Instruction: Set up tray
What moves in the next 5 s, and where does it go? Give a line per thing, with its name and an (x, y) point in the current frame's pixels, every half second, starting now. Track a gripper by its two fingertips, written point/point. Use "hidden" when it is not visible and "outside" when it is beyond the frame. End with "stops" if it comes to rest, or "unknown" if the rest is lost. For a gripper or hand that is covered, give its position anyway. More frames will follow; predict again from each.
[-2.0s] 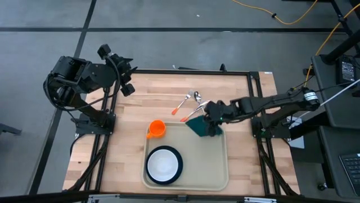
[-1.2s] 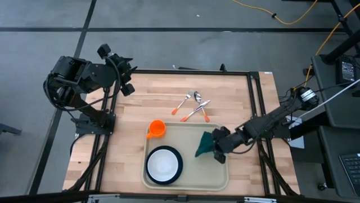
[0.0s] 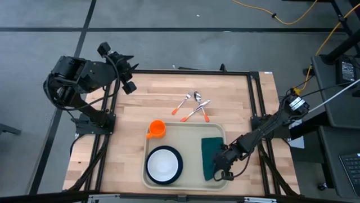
green napkin: (213, 158) (210, 155) (207, 149) (207, 148) (208, 151) stops
robot's right gripper: (218, 169)/(218, 169) (214, 165)/(214, 164) (211, 158)/(211, 157) (211, 159)/(212, 159) (213, 162)/(213, 161) (214, 165)/(214, 162) (214, 166)/(214, 159) (213, 159)/(212, 150) (211, 159)/(212, 151) (213, 157)/(216, 152) (218, 154)/(219, 153)

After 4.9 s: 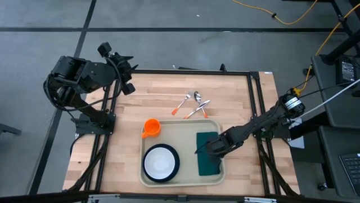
robot's left gripper: (134, 58)/(138, 65) (134, 58)/(138, 65) (134, 58)/(138, 65) (134, 58)/(138, 65) (134, 58)/(138, 65) (135, 60)/(139, 67) (135, 59)/(138, 66) (125, 43)/(129, 50) (122, 39)/(125, 45) (135, 56)/(137, 62) (138, 56)/(140, 62)
robot's right gripper: (217, 154)/(218, 154) (218, 152)/(218, 152) (217, 154)/(217, 154) (210, 156)/(210, 156) (210, 158)/(210, 157) (209, 132)/(209, 131) (194, 104)/(198, 103) (188, 93)/(192, 93) (182, 105)/(185, 105) (193, 106)/(200, 109) (190, 103)/(196, 108)

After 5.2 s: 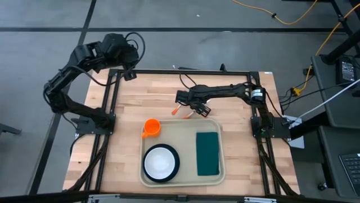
orange-handled knife: (197, 110) (197, 110) (197, 110) (197, 110) (196, 110) (196, 111) (197, 105) (199, 99) (195, 89) (188, 95) (187, 132)
robot's right gripper: (191, 105)/(197, 109) (193, 107)/(198, 112) (193, 108)/(198, 112) (192, 109)/(197, 114) (195, 112)/(196, 113) (195, 112)/(195, 112) (196, 109)/(196, 110) (201, 101)/(202, 101) (197, 78)/(199, 78) (186, 89)/(187, 89) (185, 124)/(186, 124)

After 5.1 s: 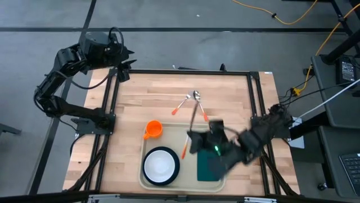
orange-handled knife: (187, 140) (192, 140) (197, 139) (198, 136) (186, 122) (174, 108) (170, 100) (168, 98) (168, 96) (167, 93) (166, 83)
robot's left gripper: (134, 53)/(137, 60) (140, 61)/(141, 68) (142, 68)/(143, 74) (156, 104)/(154, 109) (160, 124)/(154, 129) (171, 113)/(166, 122) (177, 107)/(172, 116) (175, 110)/(174, 113) (176, 108)/(175, 109) (176, 101)/(176, 103) (176, 91)/(175, 93)
robot's right gripper: (188, 132)/(189, 131) (209, 160)/(210, 160) (203, 162)/(204, 161) (193, 120)/(194, 120) (179, 114)/(180, 113) (170, 109)/(171, 108) (167, 103)/(168, 102) (167, 100)/(168, 99) (166, 99)/(168, 97) (166, 98)/(169, 95) (178, 101)/(187, 94)

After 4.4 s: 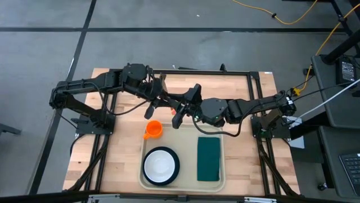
orange-handled knife: (168, 95) (166, 85) (165, 76) (164, 67) (167, 64) (169, 62) (169, 62) (168, 62) (166, 61) (165, 60) (174, 54)
robot's left gripper: (176, 103)/(176, 105) (176, 94)/(175, 96) (179, 80)/(179, 82) (179, 79)/(179, 81) (184, 73)/(184, 74) (185, 70)/(185, 71) (185, 70)/(185, 72) (185, 70)/(186, 72) (185, 69)/(185, 70) (185, 67)/(185, 70) (179, 62)/(180, 73)
robot's right gripper: (166, 99)/(168, 95) (174, 102)/(180, 95) (178, 97)/(189, 93) (180, 94)/(192, 85) (180, 89)/(192, 81) (181, 87)/(190, 80) (181, 78)/(188, 74) (180, 76)/(188, 70) (183, 74)/(185, 73) (184, 73)/(185, 72) (186, 70)/(187, 69)

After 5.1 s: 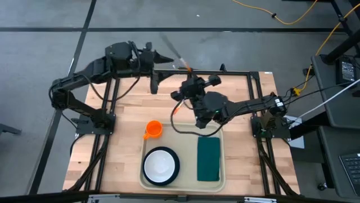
orange-handled knife: (176, 53) (183, 93) (190, 134) (197, 165) (204, 160) (215, 157) (215, 152) (212, 156) (211, 157) (210, 158) (218, 137)
robot's left gripper: (174, 61)/(176, 72) (141, 39)/(148, 50) (130, 35)/(137, 46) (134, 47)/(139, 57) (135, 51)/(139, 60) (137, 56)/(141, 64) (137, 57)/(142, 64) (138, 57)/(143, 63) (146, 63)/(151, 69) (158, 78)/(160, 86) (192, 107)/(192, 113)
robot's right gripper: (190, 69)/(191, 69) (192, 108)/(193, 107) (173, 190)/(173, 189) (201, 193)/(202, 193) (208, 181)/(209, 180) (222, 174)/(223, 174) (218, 168)/(219, 168) (212, 182)/(213, 182) (212, 181)/(213, 181) (211, 180)/(211, 180) (215, 158)/(216, 158)

